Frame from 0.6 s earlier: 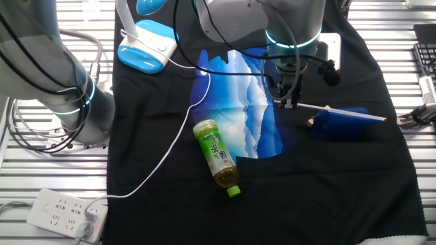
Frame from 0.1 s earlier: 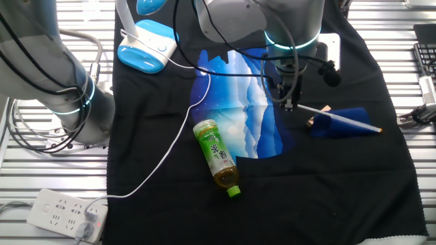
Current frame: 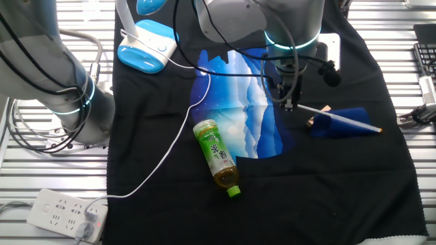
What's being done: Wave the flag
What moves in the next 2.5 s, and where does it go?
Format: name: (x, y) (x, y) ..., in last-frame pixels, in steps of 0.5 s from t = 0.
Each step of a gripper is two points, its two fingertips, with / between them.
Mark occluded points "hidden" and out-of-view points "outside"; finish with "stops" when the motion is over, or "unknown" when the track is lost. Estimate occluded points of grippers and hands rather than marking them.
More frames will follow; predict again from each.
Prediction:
gripper: (291, 104)/(291, 106) (291, 100)/(291, 110) (291, 93)/(291, 111) (291, 89)/(291, 107) (289, 77)/(290, 96) (294, 71)/(296, 90)

